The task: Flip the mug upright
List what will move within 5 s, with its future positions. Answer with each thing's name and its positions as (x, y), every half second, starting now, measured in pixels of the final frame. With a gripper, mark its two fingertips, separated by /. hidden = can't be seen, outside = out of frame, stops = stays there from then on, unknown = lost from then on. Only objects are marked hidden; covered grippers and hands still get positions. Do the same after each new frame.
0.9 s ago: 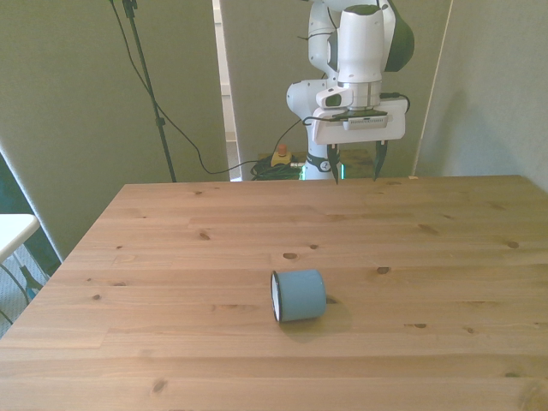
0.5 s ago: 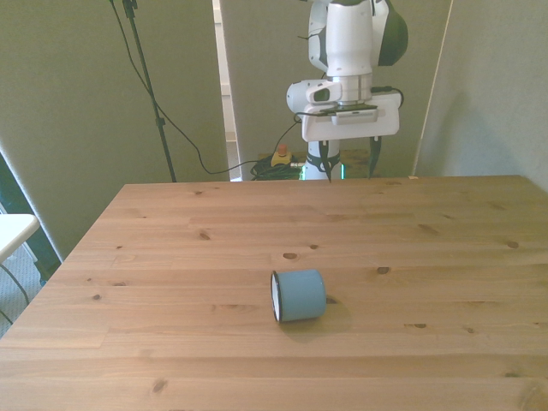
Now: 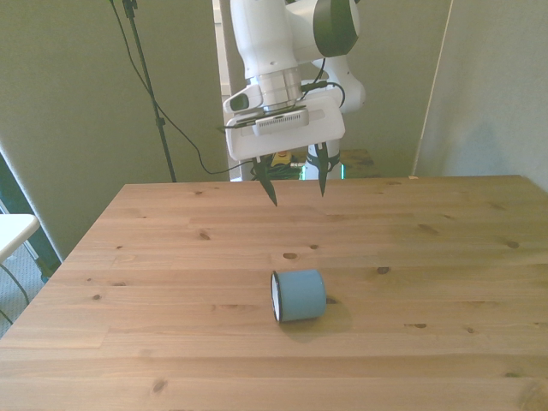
blue enamel mug: (298, 295) (298, 295) (298, 295) (298, 295) (298, 295) (300, 295) (301, 295) (298, 292) (297, 286) (300, 271) (297, 257)
gripper: (276, 206)/(319, 197) (240, 232)/(286, 219) (248, 275)/(289, 253) (269, 290)/(307, 263) (279, 293)/(314, 265) (289, 297)/(323, 268) (298, 289)/(317, 273) (307, 280)/(314, 273) (311, 272)/(311, 272) (324, 266)/(324, 266) (317, 250)/(317, 250)

